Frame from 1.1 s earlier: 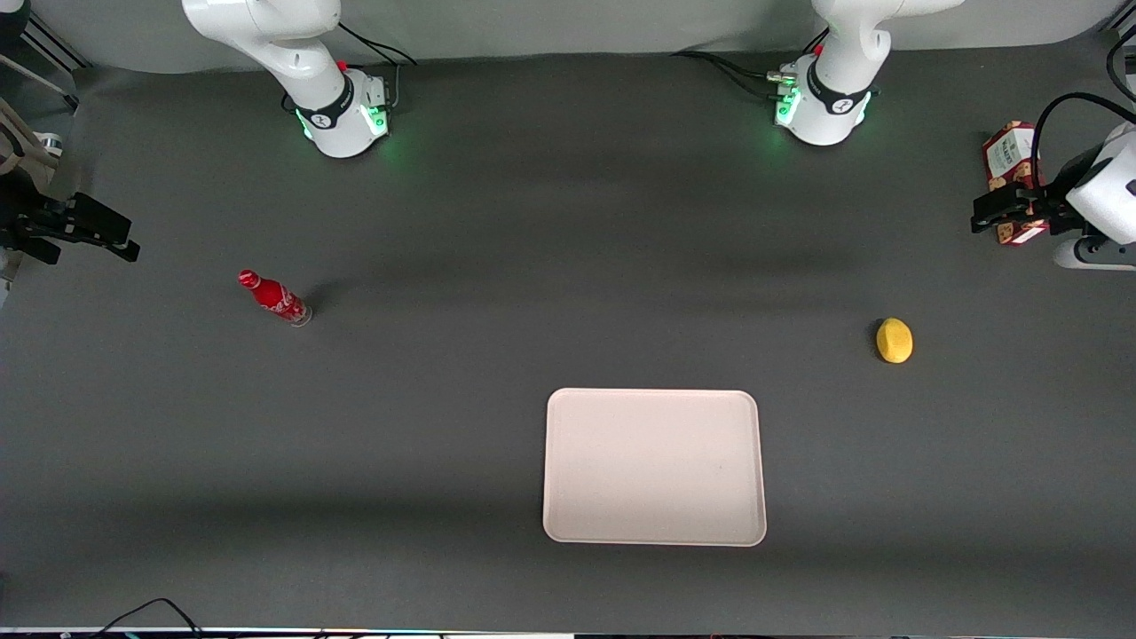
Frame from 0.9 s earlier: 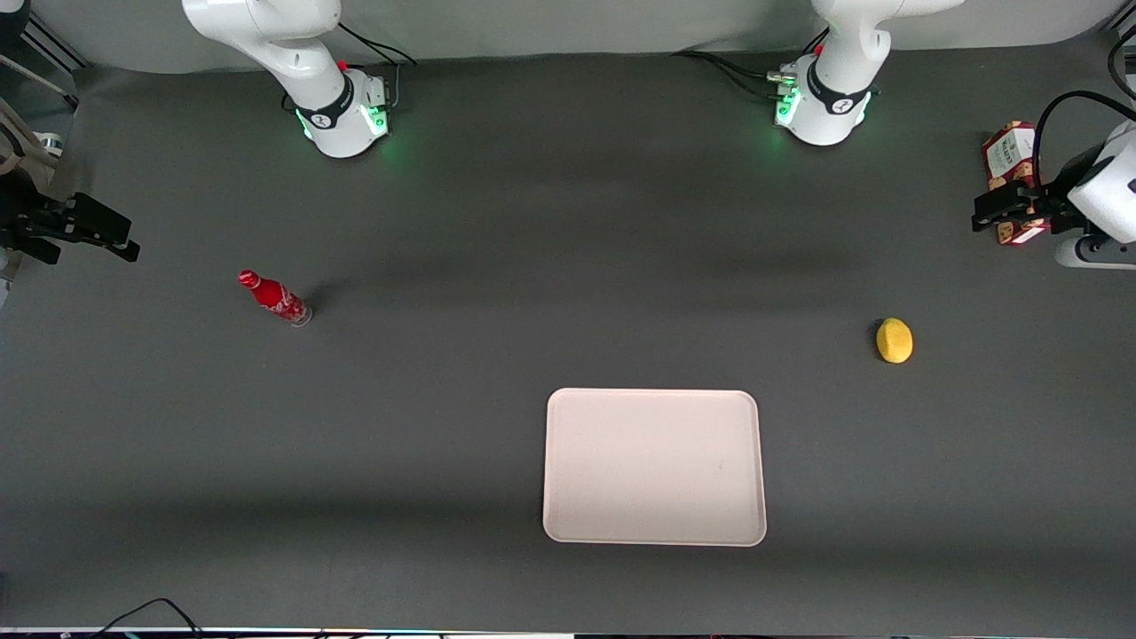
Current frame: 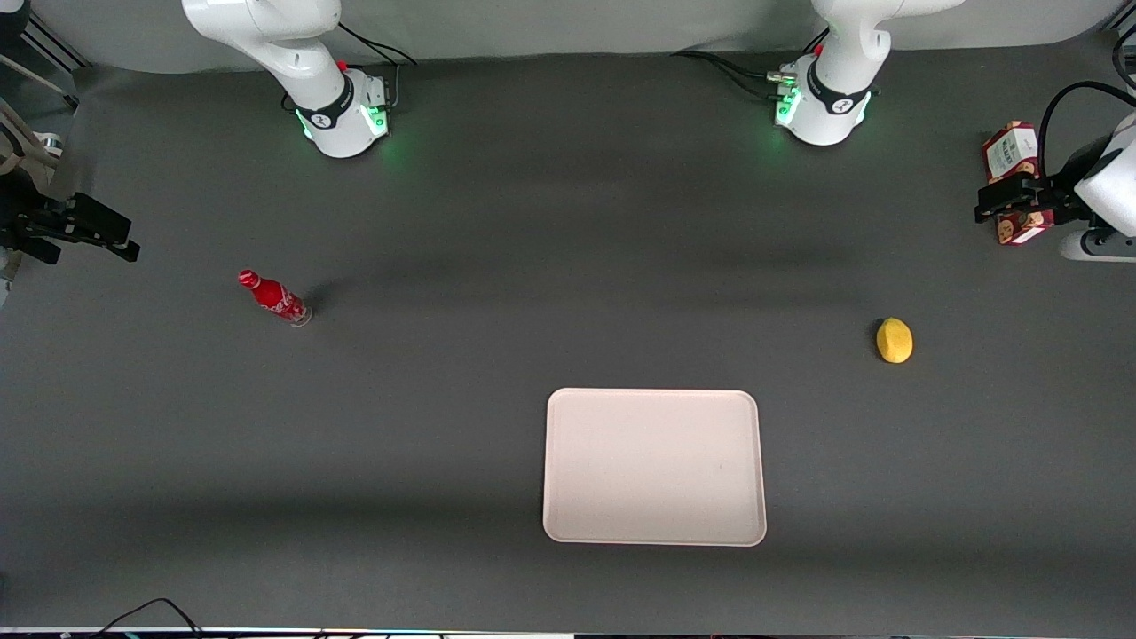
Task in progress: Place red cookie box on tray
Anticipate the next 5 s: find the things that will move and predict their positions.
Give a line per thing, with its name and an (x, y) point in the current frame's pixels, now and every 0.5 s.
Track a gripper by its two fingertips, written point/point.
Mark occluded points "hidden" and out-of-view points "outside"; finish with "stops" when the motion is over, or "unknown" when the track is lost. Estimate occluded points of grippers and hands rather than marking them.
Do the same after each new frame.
red cookie box: (1017, 183) (1017, 183) (1017, 183) (1017, 183) (1017, 183) (1017, 183) (1018, 183) (1020, 182) (1020, 204) (1018, 238) (1017, 271)
gripper: (976, 217)/(1049, 219) (974, 207)/(1046, 209) (1033, 170)/(1111, 167) outside (1067, 139)/(1118, 149) (1017, 158)/(1066, 166) (1010, 166)/(1052, 172) (1018, 167)/(1026, 168) (1089, 169)/(1093, 169) outside (1035, 240)/(1040, 240)

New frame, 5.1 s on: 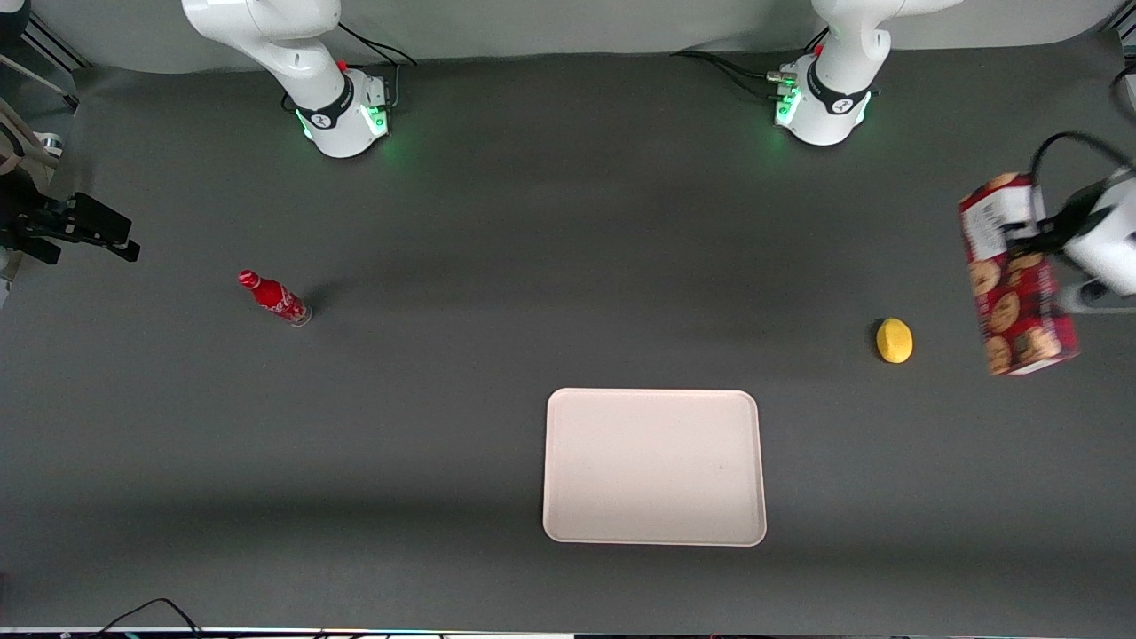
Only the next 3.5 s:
red cookie box: (1017, 275) (854, 376) (761, 433) (744, 444) (749, 454) stops
gripper: (1006, 253)/(1012, 253) (846, 357)/(850, 357) (753, 415)/(757, 415) (741, 427)/(744, 426) (747, 436)/(750, 436) (736, 445)/(751, 445) (746, 436)/(798, 430) (887, 347)/(955, 336)

